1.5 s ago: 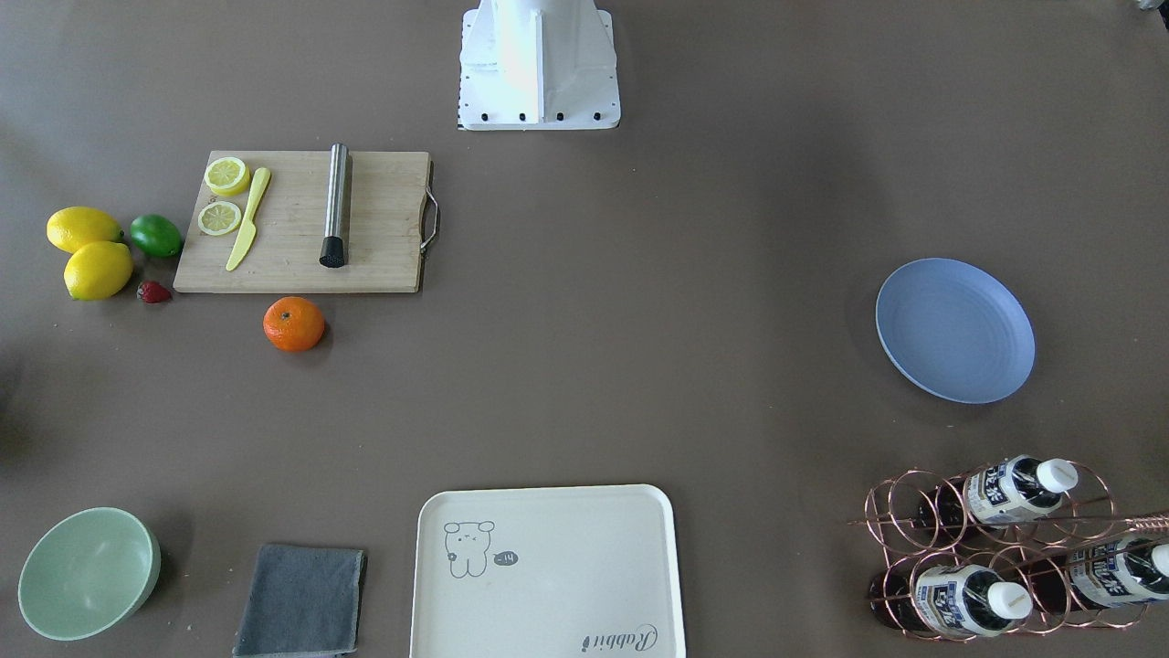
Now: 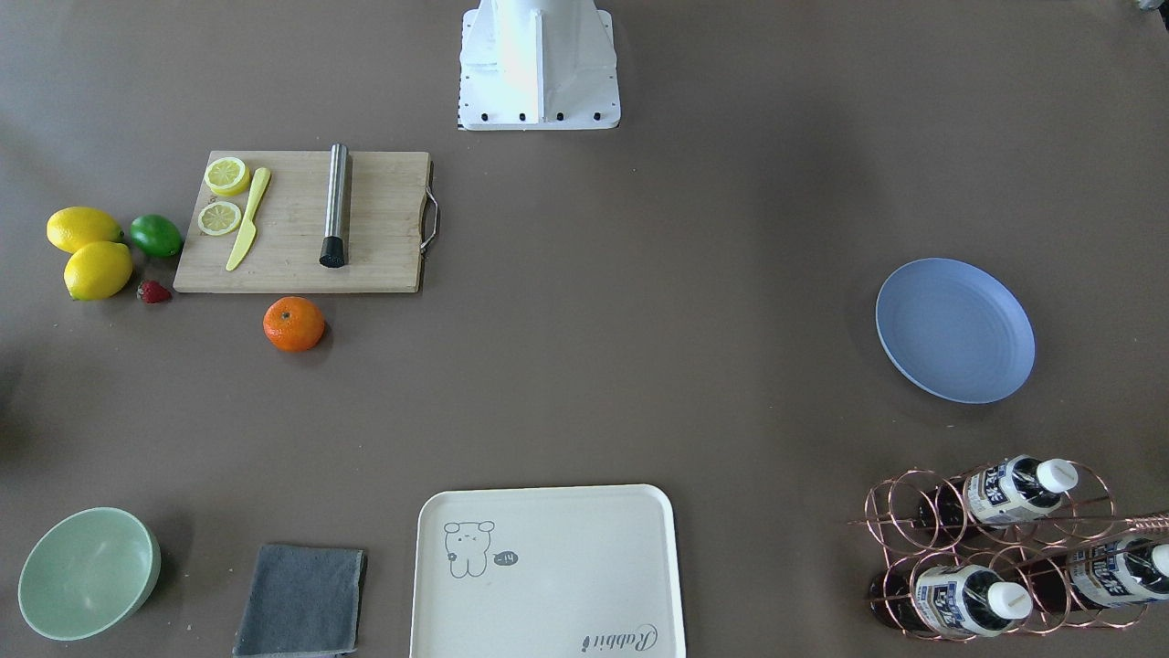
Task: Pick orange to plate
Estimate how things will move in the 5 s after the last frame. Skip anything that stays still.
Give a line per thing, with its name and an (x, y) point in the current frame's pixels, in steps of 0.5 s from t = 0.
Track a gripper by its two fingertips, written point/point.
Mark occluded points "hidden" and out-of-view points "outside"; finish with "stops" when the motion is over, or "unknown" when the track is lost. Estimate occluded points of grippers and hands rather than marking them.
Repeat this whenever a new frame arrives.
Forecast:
blue plate: (955, 331) (955, 331) (955, 331) (955, 331) (955, 331) (955, 331) (955, 331) (955, 331) (955, 331) (954, 331) (900, 329)
robot's left gripper: outside outside outside outside outside outside (1147, 296)/(1084, 291) (1064, 310)/(1009, 306) (1056, 319)/(1006, 317) (1050, 326)/(1009, 324) (1030, 329)/(1017, 328)

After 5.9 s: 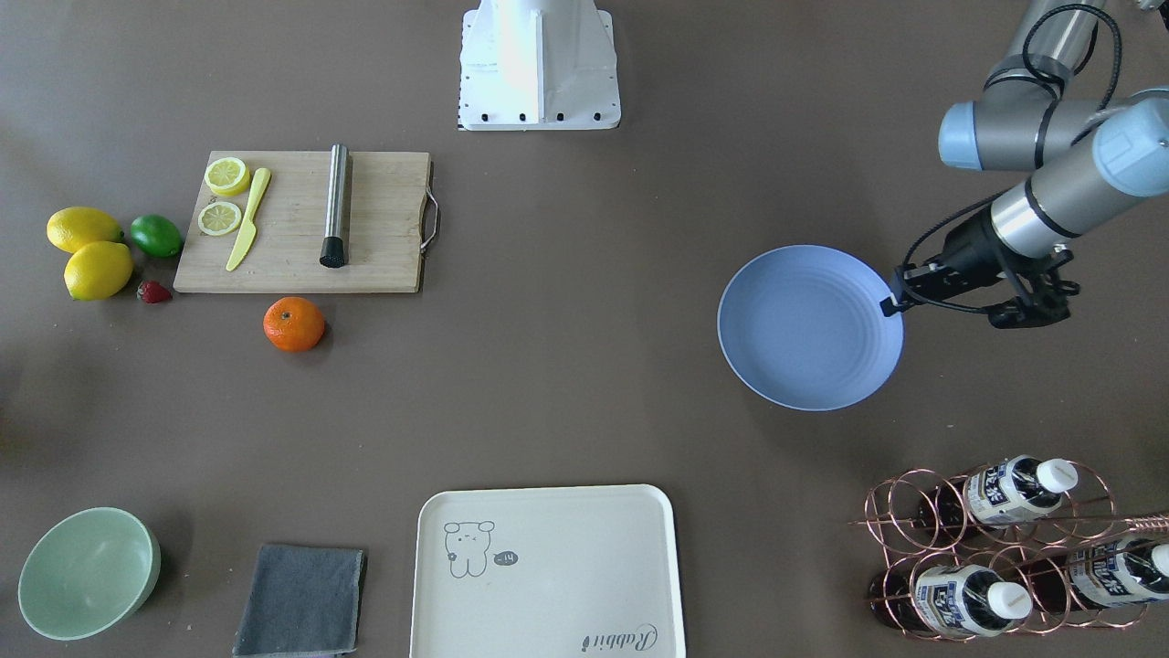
blue plate: (809, 327) (655, 304) (552, 288) (537, 286) stops
orange: (294, 324) (294, 324) (294, 324) (294, 324) (295, 324) (297, 325) (354, 313) (455, 290) (520, 277) stops
robot's left gripper: (902, 312)/(900, 312) (702, 286)/(699, 286) (617, 275)/(614, 275) (606, 276)/(600, 276) (625, 277)/(584, 279) (632, 274)/(579, 277) (647, 280)/(594, 283) (742, 304)/(687, 305) (778, 313)/(722, 312) (779, 313)/(723, 313) (788, 317)/(732, 317)
robot's right gripper: outside (106, 301)/(27, 326) (258, 315)/(186, 337) (308, 315)/(240, 335) (324, 317)/(259, 337) (323, 322)/(269, 338) (401, 316)/(347, 330) (521, 278)/(469, 289) (550, 278)/(501, 288) (555, 283)/(507, 293) (554, 278)/(490, 293)

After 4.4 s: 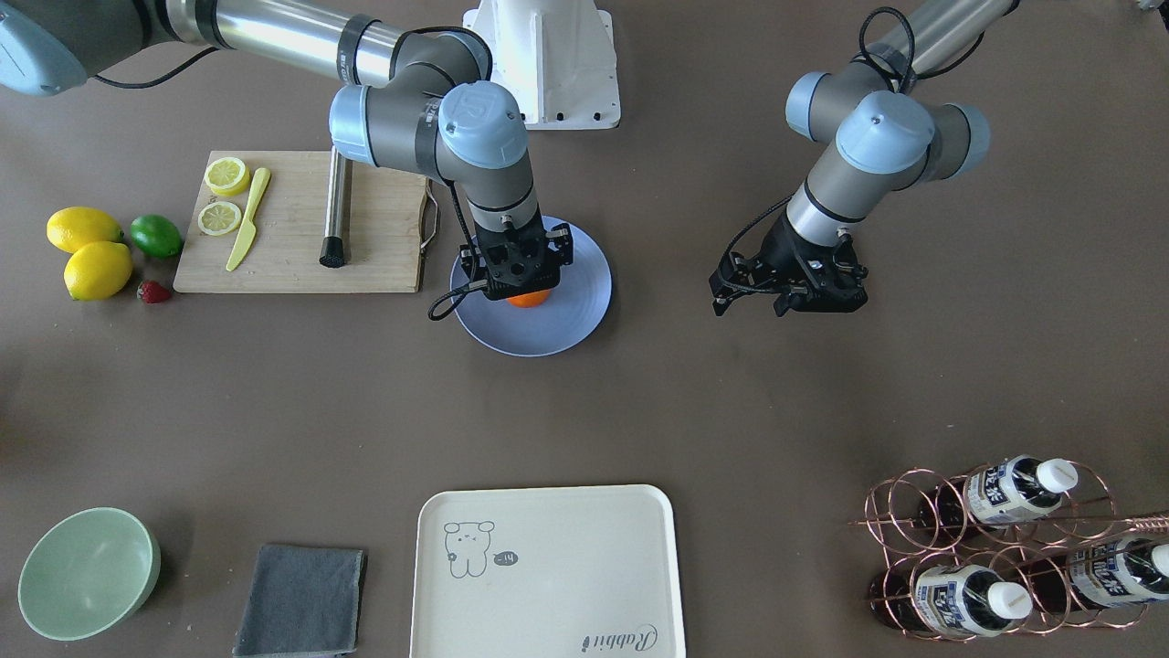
robot's left gripper: (779, 313)/(723, 313) (780, 314)/(723, 313) (882, 330)/(822, 331) (1111, 297)/(1039, 289) outside outside outside outside outside outside outside
robot's right gripper: (555, 283)/(506, 293) (562, 278)/(500, 292) (444, 292)/(371, 305) (138, 332)/(51, 352) outside outside outside stops

